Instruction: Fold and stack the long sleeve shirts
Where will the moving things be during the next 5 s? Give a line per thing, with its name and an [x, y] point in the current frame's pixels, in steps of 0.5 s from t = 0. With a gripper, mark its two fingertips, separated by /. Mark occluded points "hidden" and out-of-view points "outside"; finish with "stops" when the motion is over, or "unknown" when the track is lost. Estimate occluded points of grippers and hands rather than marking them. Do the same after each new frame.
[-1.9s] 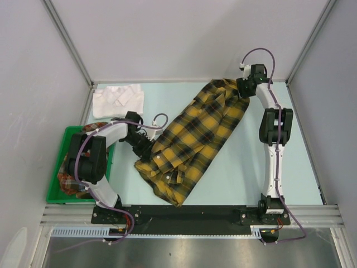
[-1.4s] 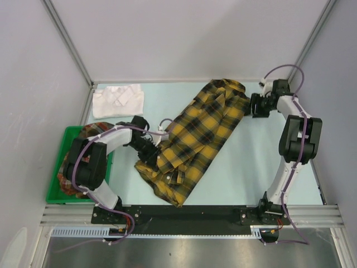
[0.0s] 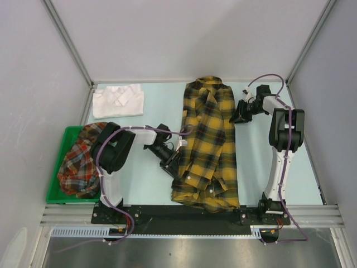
yellow plaid long sleeve shirt: [207, 145] [207, 145] [207, 145] [206, 145] [204, 145] [200, 145] [197, 145] [197, 145] [197, 145] [197, 144] [196, 138]
robot's left gripper: [177, 178]/[178, 178] [167, 147]/[170, 163] [170, 148]/[174, 157] [180, 137]/[184, 137] [177, 136]/[177, 136] [167, 138]/[169, 138] [160, 143]/[164, 152] [171, 188]/[164, 203] [174, 191]/[168, 202] [172, 197]/[172, 197] [172, 181]/[172, 181]
robot's right gripper: [230, 122]/[233, 123] [241, 117]/[254, 112] [230, 157]/[239, 146] [234, 150]/[240, 153] [226, 152]/[228, 153] [216, 149]/[218, 151] [227, 156]/[233, 142] [233, 208]/[223, 192] [229, 208]/[225, 202] [219, 202]/[219, 202] [216, 177]/[216, 177]

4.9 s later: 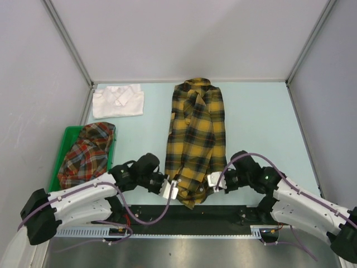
yellow plaid long sleeve shirt: [196, 141] [197, 127] [197, 120] stops
robot's left gripper: [171, 188]/[171, 188] [179, 138]/[179, 138] [178, 124]/[178, 125] [151, 106]/[160, 113] [165, 124]/[173, 129] [173, 121]/[176, 123] [171, 123]/[177, 128] [174, 125]/[175, 126] stops
robot's right gripper: [216, 184]/[216, 184] [217, 136]/[217, 136] [217, 122]/[217, 122] [229, 113]/[239, 103] [214, 126]/[222, 121] [216, 118]/[216, 117] [216, 119]/[222, 114] [217, 121]/[217, 121] [218, 119]/[220, 118] [215, 125]/[218, 123] [217, 125]/[217, 125]

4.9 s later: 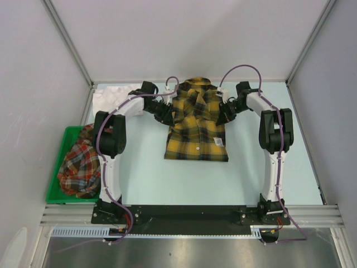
robot's left gripper: [172, 124]/[175, 126] [172, 124]/[172, 124] [170, 123]/[170, 123] [165, 122]/[170, 123] [190, 133]/[194, 132] [190, 133]/[194, 131] [173, 126]/[177, 125] [177, 132]/[181, 129] [175, 133]/[181, 131] [188, 158]/[194, 154] [176, 156]/[182, 151]
robot's right gripper: [216, 125]/[216, 125] [222, 121]/[222, 121] [220, 119]/[220, 119] [223, 111]/[224, 111] [201, 137]/[201, 137] [203, 137]/[205, 137] [192, 132]/[193, 132] [198, 119]/[199, 119] [200, 115]/[208, 116] [194, 149]/[200, 154] [206, 144]/[211, 151]

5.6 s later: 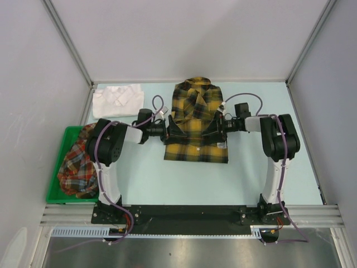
yellow plaid long sleeve shirt: [197, 121] [197, 121] [197, 121] [197, 121] [197, 121] [197, 124] [198, 134] [196, 140] [196, 133] [194, 131] [194, 130]
robot's left gripper: [181, 141]/[187, 135] [183, 130]/[189, 125] [176, 130]/[182, 125] [176, 127]/[183, 140] [189, 155]/[188, 169] [191, 159]/[191, 159] [192, 173]/[192, 173] [191, 156]/[191, 156] [188, 122]/[188, 122] [188, 117]/[188, 117] [163, 113]/[168, 115]
robot's right gripper: [202, 135]/[207, 141] [204, 123]/[209, 128] [210, 123]/[215, 128] [199, 119]/[200, 119] [193, 132]/[194, 133] [193, 133]/[193, 133] [189, 146]/[191, 146] [196, 118]/[197, 118] [207, 104]/[210, 104] [209, 108]/[214, 110] [215, 119]/[221, 120]

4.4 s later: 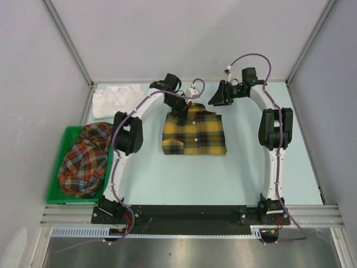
yellow plaid long sleeve shirt: [194, 131] [194, 130] [195, 130] [194, 127] [191, 120] [191, 121] [192, 129] [192, 137] [192, 141] [191, 139] [189, 131]
robot's left gripper: [187, 119]/[187, 119] [172, 112]/[177, 116] [164, 118]/[169, 119] [168, 113]/[168, 113] [164, 107]/[164, 107] [153, 121]/[161, 120] [164, 137]/[171, 137] [169, 150]/[169, 150] [160, 152]/[164, 150] [162, 131]/[167, 130] [164, 121]/[164, 121]
robot's right gripper: [208, 104]/[213, 105] [214, 116]/[220, 117] [215, 119]/[219, 119] [216, 112]/[216, 112] [213, 108]/[213, 108] [224, 110]/[230, 115] [210, 132]/[215, 134] [213, 146]/[213, 146] [218, 141]/[224, 145] [216, 131]/[220, 132] [216, 121]/[216, 121]

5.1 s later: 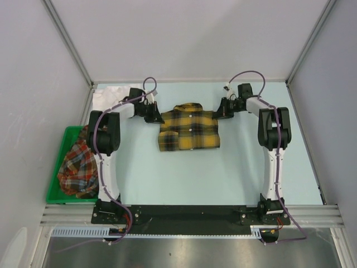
yellow plaid long sleeve shirt: [189, 128] [189, 128] [189, 128] [189, 128] [189, 128] [189, 128] [189, 128] [188, 133] [186, 151] stops
robot's left gripper: [164, 122]/[164, 122] [150, 116]/[158, 115] [179, 143]/[184, 138] [170, 134]/[174, 130] [169, 122]/[174, 118] [139, 110]/[149, 109] [114, 112]/[128, 110] [113, 120]/[128, 121] [148, 145]/[155, 143] [165, 142]/[170, 139] [172, 147]/[174, 145]
robot's right gripper: [214, 119]/[214, 119] [221, 108]/[230, 112] [192, 135]/[197, 142] [204, 117]/[209, 125] [199, 115]/[203, 119] [185, 122]/[189, 118] [165, 157]/[167, 150] [179, 165]/[179, 165] [226, 168]/[225, 157] [215, 148]/[221, 146] [210, 146]/[215, 145]

